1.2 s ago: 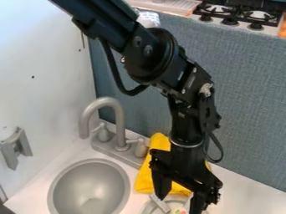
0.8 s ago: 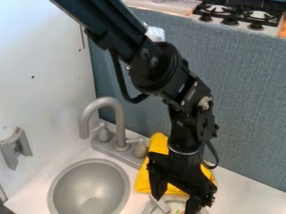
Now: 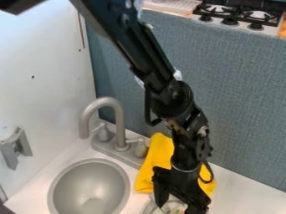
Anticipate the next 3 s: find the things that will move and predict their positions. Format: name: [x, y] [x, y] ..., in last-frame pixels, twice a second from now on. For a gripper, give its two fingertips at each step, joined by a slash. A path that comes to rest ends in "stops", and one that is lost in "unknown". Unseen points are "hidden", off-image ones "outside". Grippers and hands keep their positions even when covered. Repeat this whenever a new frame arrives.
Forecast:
small toy sushi: [180, 212] [179, 212] [174, 211] [159, 209] [127, 211] [111, 212] [117, 212]
black robot gripper: [160, 208]/[189, 212] [161, 212]/[189, 212] [161, 212]/[182, 212] [148, 212]/[166, 212] [116, 212]/[133, 212] [102, 212]/[118, 212] [108, 212]/[124, 212]

